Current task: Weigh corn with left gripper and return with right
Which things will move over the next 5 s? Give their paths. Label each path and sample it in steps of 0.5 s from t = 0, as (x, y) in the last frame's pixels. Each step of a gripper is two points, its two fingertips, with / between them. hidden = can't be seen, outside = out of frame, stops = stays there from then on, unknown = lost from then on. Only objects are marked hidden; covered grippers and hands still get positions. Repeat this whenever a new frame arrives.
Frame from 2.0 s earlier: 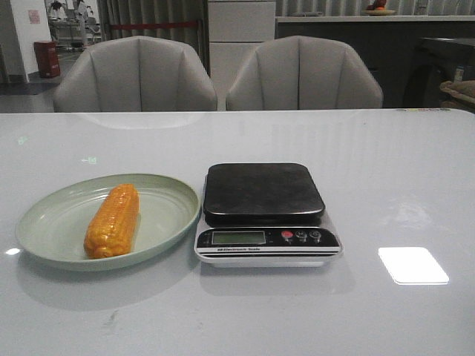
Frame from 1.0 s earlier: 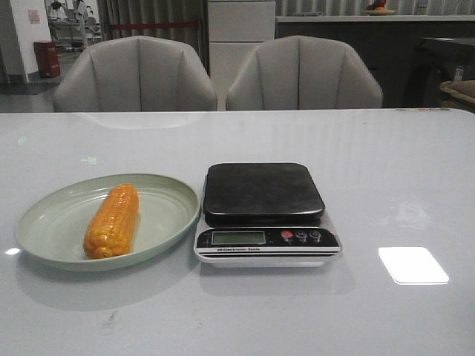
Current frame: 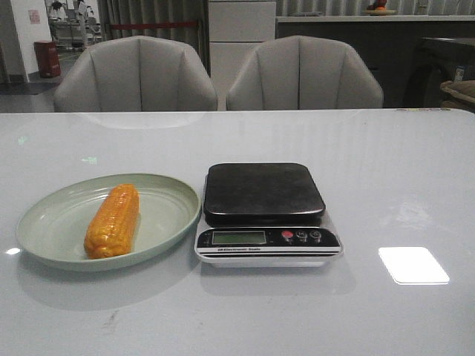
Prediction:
orange corn cob: (112, 221) (112, 221) (112, 221) (112, 221) (125, 205) (189, 148) (262, 182) stops
robot's left gripper: outside outside outside/(46, 109) (88, 204)/(139, 204) (111, 245)/(141, 244) (207, 147)/(231, 145) (260, 200)/(291, 197) (247, 142)/(291, 138) (162, 41)/(205, 34) outside/(31, 1) outside

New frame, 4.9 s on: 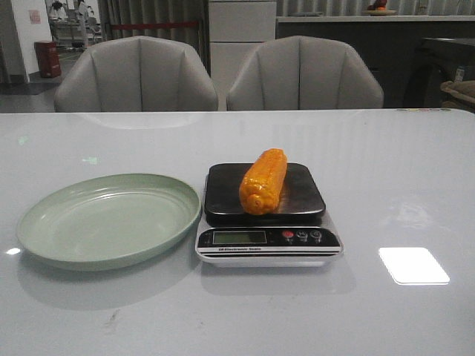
orange corn cob: (263, 182) (263, 182) (263, 182) (263, 182) (263, 182) (263, 182) (263, 182) (262, 182) (205, 190) (147, 197) (112, 210)
robot's right gripper: outside outside outside outside outside (459, 67)/outside (283, 77)/(342, 95) (227, 135)/(285, 143) (228, 201)/(278, 209) (145, 177)/(189, 184) (74, 232)/(130, 240)

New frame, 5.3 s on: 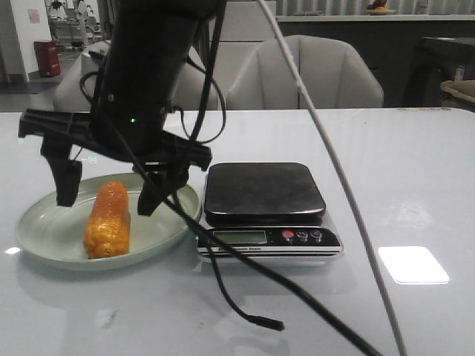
robot's right gripper: (70, 214)/(133, 223) (156, 122)/(215, 126) (313, 78)/(368, 91) outside outside outside stops

